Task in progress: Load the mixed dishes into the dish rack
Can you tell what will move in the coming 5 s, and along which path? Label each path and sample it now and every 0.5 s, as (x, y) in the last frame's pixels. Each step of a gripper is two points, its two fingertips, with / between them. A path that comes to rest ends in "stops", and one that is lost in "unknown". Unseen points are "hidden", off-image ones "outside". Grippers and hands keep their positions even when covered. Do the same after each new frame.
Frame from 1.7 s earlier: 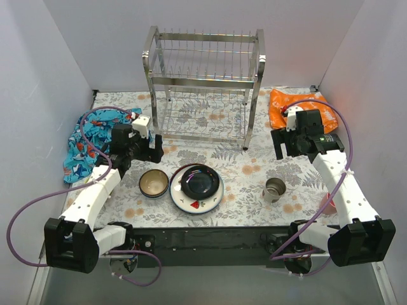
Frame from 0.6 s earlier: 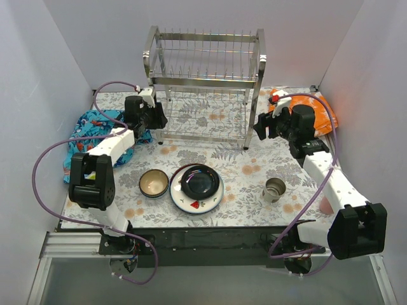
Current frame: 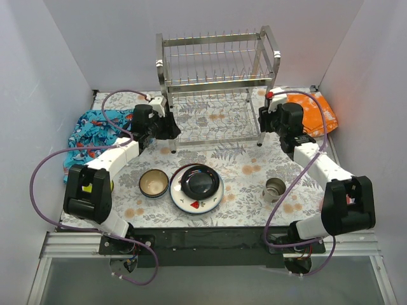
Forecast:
cream and brown metal cup: (274, 190) (274, 190) (274, 190) hidden (265, 180) (261, 167) (251, 155) (237, 155) (238, 150) (232, 152) (232, 154)
robot's left gripper: (171, 131)/(180, 131) (158, 144)/(178, 148) (160, 155)/(178, 162) (162, 156)/(180, 162) (170, 158)/(186, 162) (198, 157)/(207, 156) (208, 155)/(218, 144) (221, 153)/(231, 136) (223, 154)/(233, 137) (224, 154)/(234, 138) (226, 151)/(234, 139)
robot's right gripper: (259, 118)/(270, 115) (261, 138)/(275, 128) (271, 191)/(275, 179) (268, 207)/(270, 196) (270, 194)/(270, 194) (262, 159)/(262, 159) (247, 164)/(247, 164) (237, 163)/(237, 163) (236, 161)/(236, 161) (229, 161)/(229, 161) (228, 162)/(228, 162)

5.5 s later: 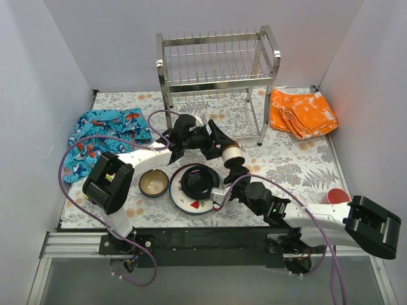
cream and brown metal cup: (233, 155) (232, 169) (235, 163) (234, 134) (229, 112) (227, 103) (228, 100) (225, 100) stops
robot's left gripper: (227, 153)/(234, 142) (229, 164)/(239, 163) (230, 152)/(240, 162) (230, 125)/(242, 135) (221, 102)/(234, 110) (222, 96)/(235, 101) (225, 90)/(238, 95) (213, 101)/(231, 108) (218, 110)/(237, 121) (221, 141)/(236, 158) (212, 167)/(222, 188)
robot's right gripper: (229, 171)/(231, 162) (252, 180)/(255, 166) (268, 177)/(273, 163) (275, 175)/(283, 162) (274, 177)/(281, 164) (273, 180)/(281, 167) (272, 182)/(280, 169) (272, 180)/(280, 168) (274, 180)/(282, 168) (290, 183)/(301, 170) (309, 188)/(324, 177)

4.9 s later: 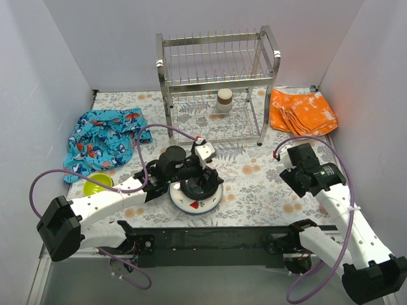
pink plastic cup: (335, 201) (335, 201) (335, 201) (335, 201) (334, 201) (333, 201) hidden (286, 147) (277, 143) (267, 149) (258, 153)
robot's left gripper: (213, 161)/(224, 180) (214, 173)/(221, 195) (217, 168)/(224, 189) (219, 169)/(228, 189) (228, 162)/(239, 180) (232, 161)/(243, 177) (228, 160)/(246, 168) (236, 156)/(246, 147) (256, 153)/(264, 141) (260, 151)/(269, 139) (261, 152)/(269, 142)
robot's right gripper: (303, 188)/(317, 177) (318, 195)/(334, 184) (339, 181)/(356, 172) (327, 196)/(344, 188) (318, 199)/(334, 193) (315, 207)/(326, 203) (321, 198)/(321, 198) (287, 163)/(287, 163) (274, 155)/(274, 155) (264, 161)/(264, 161) (262, 162)/(262, 162)

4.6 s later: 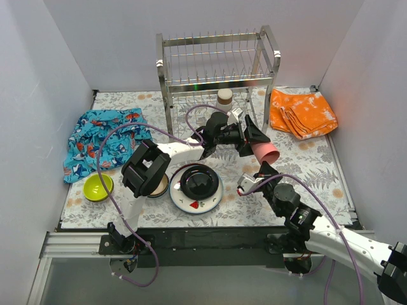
pink plastic cup: (265, 151) (256, 154) (248, 158) (235, 142) (220, 119) (208, 107) (205, 103) (199, 102) stops
robot's left gripper: (261, 152)/(270, 140) (260, 152)/(268, 142) (250, 154)/(261, 155) (231, 136)/(243, 148) (212, 112)/(227, 120) (201, 100)/(217, 104) (197, 97)/(213, 99) (191, 94)/(211, 97) (190, 106)/(209, 109) (191, 117)/(211, 125) (205, 139)/(223, 156)
robot's right gripper: (263, 161)/(263, 161) (260, 165)/(262, 162) (267, 174)/(276, 156) (292, 169)/(307, 153) (296, 168)/(311, 154) (292, 168)/(307, 154) (291, 169)/(306, 155) (292, 169)/(308, 156) (293, 169)/(309, 157) stops

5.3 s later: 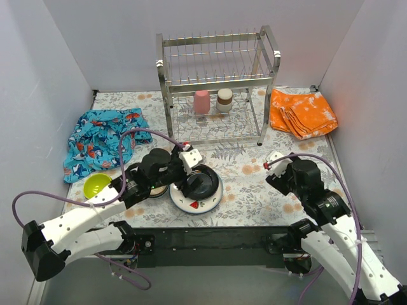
brown bowl with beige interior: (154, 183) (154, 183) (154, 183) (154, 183) (153, 181) (159, 171) (180, 152) (222, 162) (236, 168) (243, 165) (235, 150)
robot's left gripper: (190, 160)/(203, 182) (152, 175)/(163, 194) (158, 181)/(166, 195) (158, 179)/(167, 191) (161, 186)/(164, 190) (164, 178)/(165, 180) (183, 157)/(184, 158) (229, 174)/(229, 176) (238, 177)/(238, 181) (243, 175)/(244, 177) (244, 155)/(245, 156)
robot's right gripper: (280, 178)/(294, 164) (252, 172)/(263, 156) (247, 171)/(258, 155) (258, 170)/(271, 154) (261, 173)/(274, 156) (262, 176)/(274, 159) (270, 171)/(284, 156) (310, 159)/(335, 151) (318, 169)/(345, 162) (315, 170)/(341, 162) (313, 169)/(337, 161)

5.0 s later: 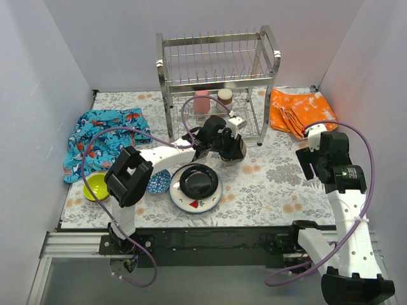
brown bowl with beige interior: (233, 151) (254, 139) (247, 125) (251, 121) (248, 117) (255, 118) (251, 118) (249, 120) stops
robot's left gripper: (242, 156)/(244, 157) (258, 138)/(259, 138) (251, 123)/(252, 123) (255, 119)/(256, 118) (250, 115)/(251, 114) (258, 116)/(259, 116) (253, 116)/(253, 115) (247, 127)/(250, 124) (237, 140)/(245, 142) (201, 163)/(206, 177) (159, 187)/(162, 202)
robot's right gripper: (313, 169)/(338, 160) (314, 165)/(339, 158) (318, 168)/(343, 161) (318, 170)/(343, 164) (317, 171)/(341, 164) (318, 177)/(342, 171) (317, 180)/(341, 174) (316, 179)/(339, 174) (309, 178)/(332, 173) (301, 173)/(322, 167) (295, 170)/(316, 164)

